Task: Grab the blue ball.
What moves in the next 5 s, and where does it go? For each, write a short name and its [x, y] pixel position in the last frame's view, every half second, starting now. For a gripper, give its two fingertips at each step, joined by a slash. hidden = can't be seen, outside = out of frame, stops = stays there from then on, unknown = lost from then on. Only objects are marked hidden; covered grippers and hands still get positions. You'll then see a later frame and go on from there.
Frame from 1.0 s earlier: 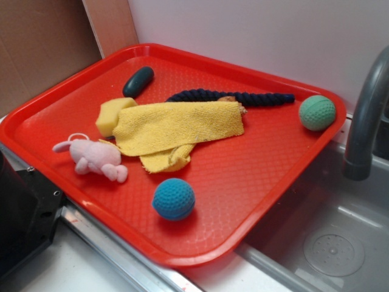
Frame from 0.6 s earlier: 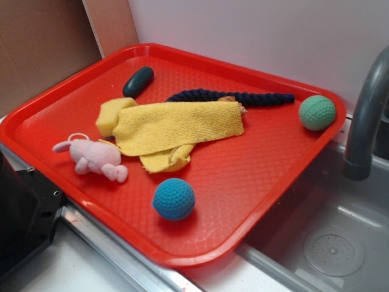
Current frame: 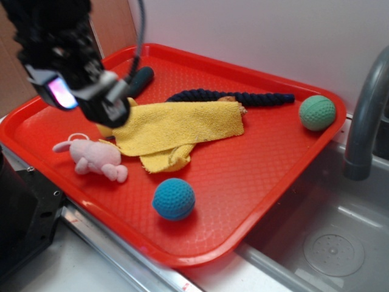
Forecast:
blue ball: [174, 199] [174, 201] [177, 209] [176, 211] [172, 210] [169, 211] [166, 221] [164, 226] [167, 228] [171, 231] [162, 215]
robot's right gripper: [80, 112]/[116, 124] [132, 156]/[161, 184] [174, 185]/[187, 221] [183, 193]/[184, 232] [176, 174]/[169, 218] [173, 166]/[162, 213] [179, 180]/[163, 224] [179, 181]/[163, 225] [193, 215]/[170, 262] [192, 224]/[176, 260] [185, 225]/[175, 247]

